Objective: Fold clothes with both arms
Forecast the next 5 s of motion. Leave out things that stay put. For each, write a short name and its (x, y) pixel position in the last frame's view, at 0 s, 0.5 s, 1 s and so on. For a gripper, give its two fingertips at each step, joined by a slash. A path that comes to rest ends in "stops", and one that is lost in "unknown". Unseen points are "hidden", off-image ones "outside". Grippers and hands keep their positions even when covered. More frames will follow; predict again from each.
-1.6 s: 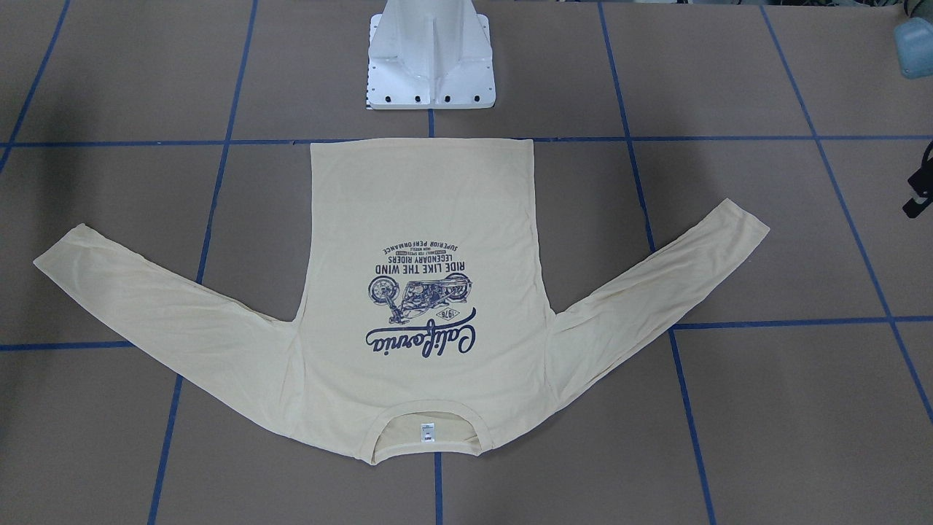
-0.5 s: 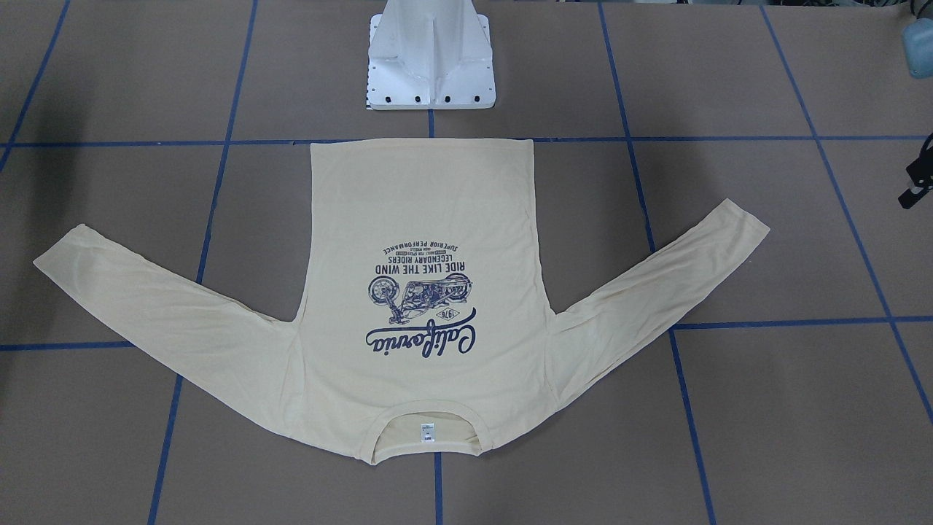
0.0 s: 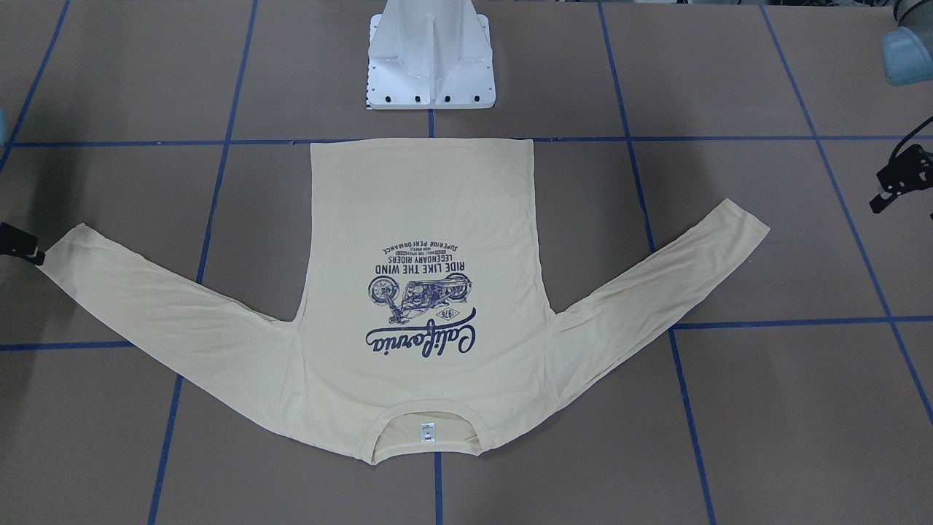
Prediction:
cream long-sleeve printed shirt: (411, 303) (411, 303) (411, 303) (411, 303) (411, 303) (417, 303) (433, 303) (443, 303) (450, 303) stops
robot's right gripper: (41, 261)/outside (53, 264)/(3, 265) (53, 264)/(8, 265) (53, 264)/(18, 265) (44, 266)/(43, 266) (64, 264)/(63, 264) (203, 306)/(203, 306) (372, 352)/(372, 352) (480, 329)/(479, 329) (530, 323)/(530, 323) (550, 322)/(549, 322)

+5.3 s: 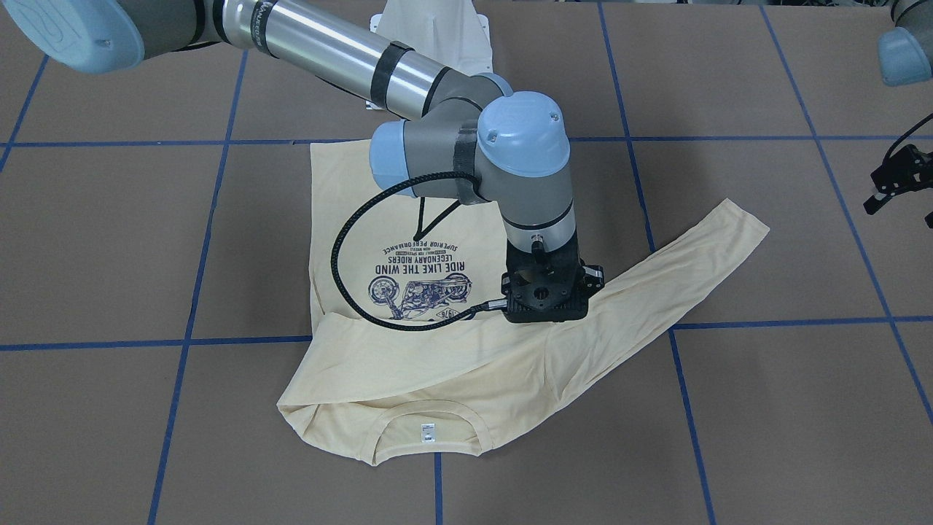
robot's left gripper: (925, 225)/(868, 211) (905, 232)/(848, 216) (889, 233)/(831, 214) (813, 224)/(762, 205) (803, 227)/(754, 211) (804, 239)/(763, 225) (788, 238)/(755, 226) (772, 234)/(748, 224) (773, 232)/(750, 224) (766, 230)/(755, 226) (747, 222)/(747, 221)
robot's right gripper: (560, 319)/(559, 319) (567, 309)/(566, 310) (596, 301)/(580, 301) (655, 291)/(589, 289) (574, 284)/(510, 279) (413, 261)/(357, 256) (356, 248)/(302, 244) stops

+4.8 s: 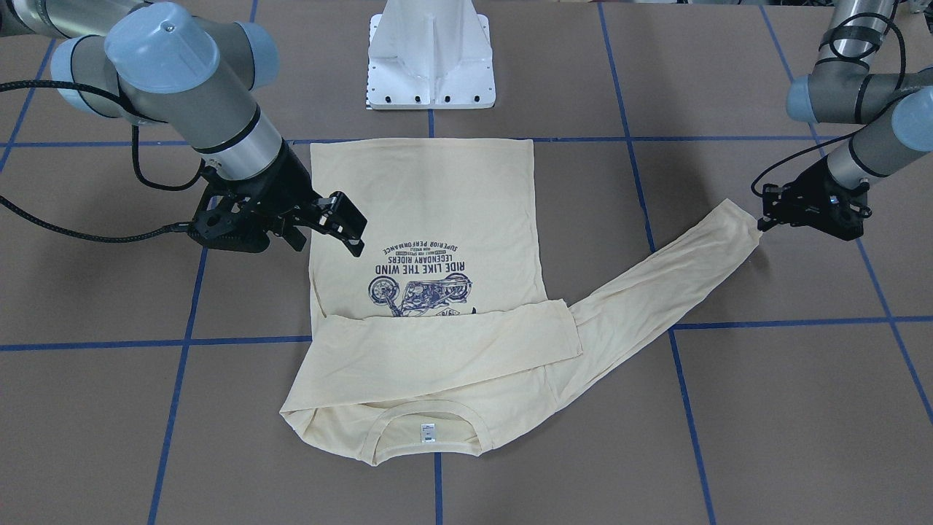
cream long-sleeve printed shirt: (456, 302) (449, 303) (442, 303) (435, 303) stops
robot's left gripper: (759, 227)/(758, 227) (694, 215)/(694, 215) (515, 237)/(515, 237) (384, 276)/(383, 276) (332, 283)/(332, 283) (329, 279)/(315, 278) (366, 242)/(312, 235) (466, 213)/(418, 197) (511, 228)/(463, 211) stops
robot's right gripper: (358, 253)/(305, 248) (317, 255)/(265, 249) (199, 278)/(147, 268) (74, 278)/(13, 272) (48, 276)/outside (49, 276)/outside (108, 256)/(55, 248) (256, 209)/(221, 200) (318, 163)/(286, 153) (324, 153)/(295, 142) (327, 153)/(299, 142)

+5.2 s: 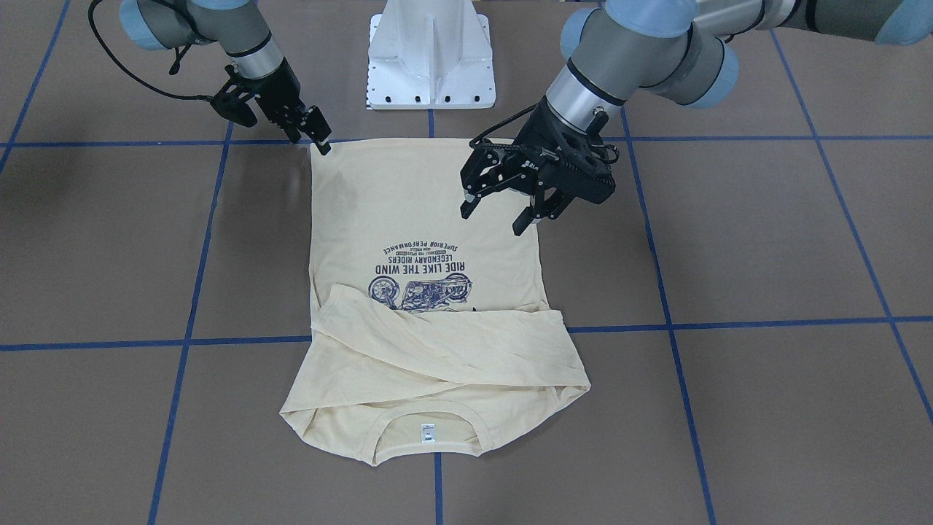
robot's left gripper: (514, 232)/(466, 216) (513, 232)/(466, 216) (513, 232)/(465, 216) (513, 233)/(466, 217) (513, 233)/(465, 217) (514, 233)/(466, 218) (513, 233)/(466, 218) (516, 234)/(469, 219) (517, 234)/(469, 219) (517, 234)/(469, 219) (546, 221)/(507, 220)
robot's right gripper: (327, 154)/(299, 143) (325, 156)/(301, 147) (326, 156)/(309, 149) (322, 154)/(316, 152) (314, 153)/(314, 153) (322, 155)/(304, 147) (326, 153)/(303, 143) (329, 151)/(305, 141) (324, 150)/(314, 146) stops

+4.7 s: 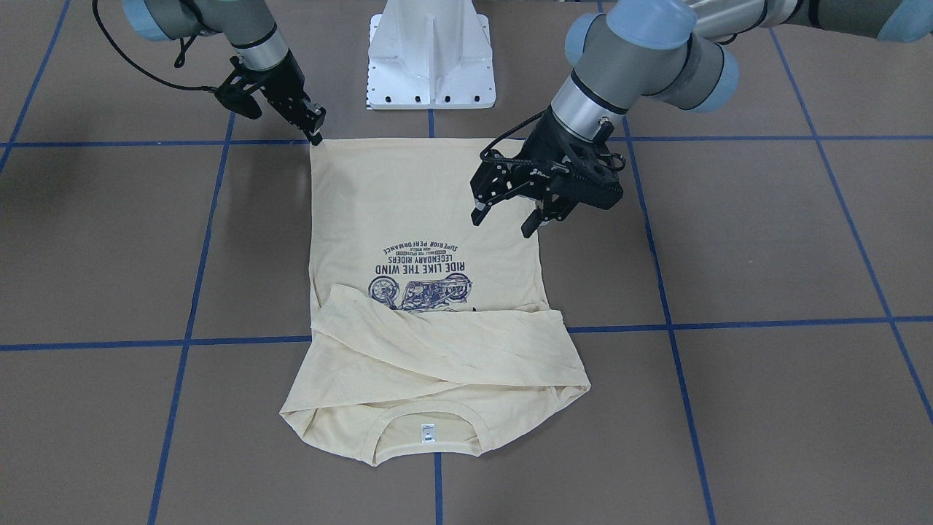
cream long-sleeve printed shirt: (430, 303) (430, 303) (430, 303) (430, 303) (430, 303) (430, 303) (430, 303) (430, 303) (430, 298) (430, 285) (430, 271)
robot's left gripper: (522, 234)/(477, 222) (555, 212)/(520, 213) (555, 173)/(526, 178) (548, 150)/(523, 154) (542, 143)/(520, 146) (540, 144)/(523, 147) (536, 145)/(525, 147) (529, 144)/(529, 144) (527, 118)/(527, 118) (525, 88)/(524, 88) (538, 99)/(538, 99)
robot's right gripper: (318, 144)/(318, 144) (317, 142)/(316, 142) (317, 141)/(317, 141) (318, 141)/(318, 141) (318, 141)/(318, 141) (318, 141)/(318, 141) (318, 141)/(318, 141) (319, 141)/(318, 141) (319, 127)/(318, 127) (317, 94)/(317, 94) (312, 127)/(311, 126)

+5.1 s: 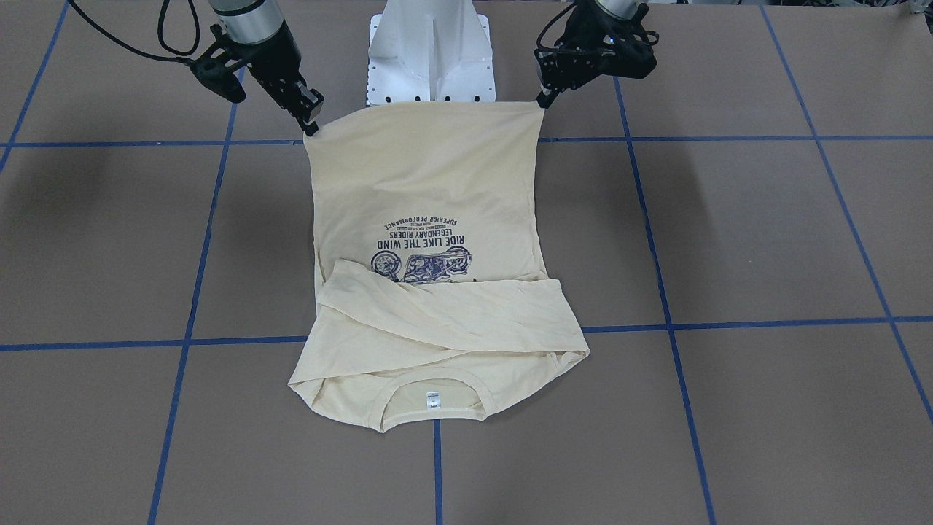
cream long-sleeve printed shirt: (430, 270) (432, 292) (434, 315) (434, 327) (433, 331) stops
robot's left gripper: (542, 108)/(541, 108) (569, 204)/(569, 204) (572, 264)/(572, 264) (577, 318)/(576, 318) (578, 350)/(578, 350) (585, 376)/(585, 376) (591, 380)/(591, 380) (592, 380)/(592, 380) (592, 379)/(592, 379) (594, 379)/(592, 380) (602, 378)/(583, 383)
robot's right gripper: (313, 136)/(312, 136) (285, 227)/(285, 227) (288, 283)/(287, 282) (287, 332)/(286, 331) (298, 361)/(297, 360) (308, 376)/(307, 375) (311, 384)/(310, 384) (311, 387)/(310, 387) (311, 390)/(310, 390) (317, 398)/(316, 397) (316, 399)/(315, 399)

